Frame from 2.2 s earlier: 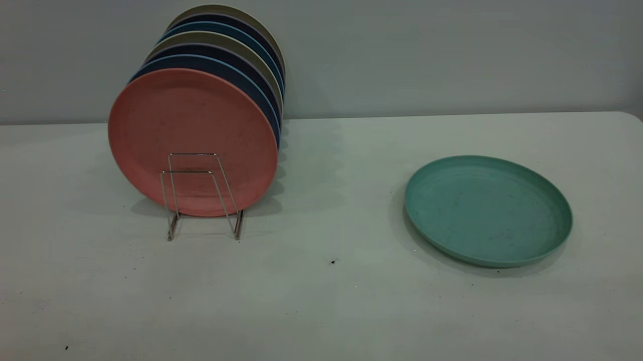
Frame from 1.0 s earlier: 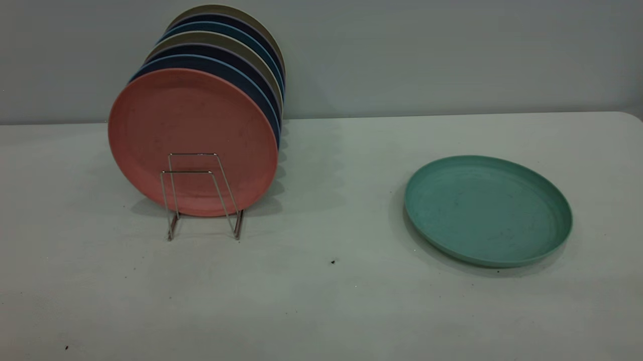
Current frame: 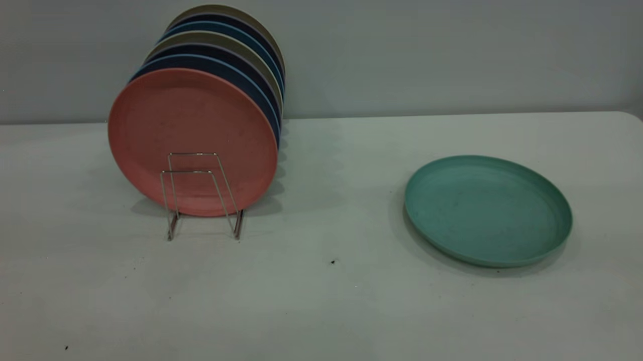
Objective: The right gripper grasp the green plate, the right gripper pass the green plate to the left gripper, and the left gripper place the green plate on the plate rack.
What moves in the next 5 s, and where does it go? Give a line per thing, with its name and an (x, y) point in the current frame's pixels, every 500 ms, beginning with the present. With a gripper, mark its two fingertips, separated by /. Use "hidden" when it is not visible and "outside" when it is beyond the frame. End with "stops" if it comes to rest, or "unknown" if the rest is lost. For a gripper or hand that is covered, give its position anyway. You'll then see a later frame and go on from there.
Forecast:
green plate: (488, 211) (488, 211) (488, 211) (488, 211) (472, 205) (433, 184) (371, 155) (307, 125) (238, 95) (121, 55) (123, 56)
robot's left gripper: outside outside/(45, 54) (216, 113)/(251, 105) (308, 174)/(345, 172) (308, 170)/(345, 168) (310, 160)/(348, 157) (323, 154)/(339, 151) (326, 139)/(334, 138) (200, 51)/(206, 51) outside/(101, 2) (125, 5)/(124, 14)
robot's right gripper: outside (595, 169)/outside (549, 189)/(584, 210) (553, 214)/(582, 239) (528, 230)/(541, 243) (502, 211)/(503, 212) (450, 185)/(451, 186) (449, 159)/(465, 183) (543, 37)/(557, 67) (640, 41)/outside outside

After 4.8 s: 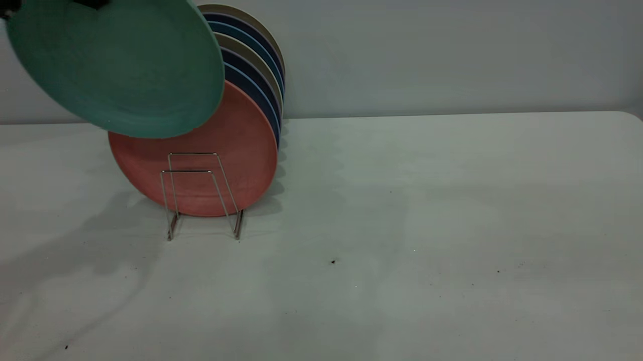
green plate: (115, 48) (141, 74) (155, 106) (166, 132) (178, 156) (186, 159) stops
robot's left gripper: outside (140, 24)/(139, 32) (149, 57)/(148, 65) (155, 73)/(154, 84) (151, 53)/(152, 82) outside outside outside outside outside outside

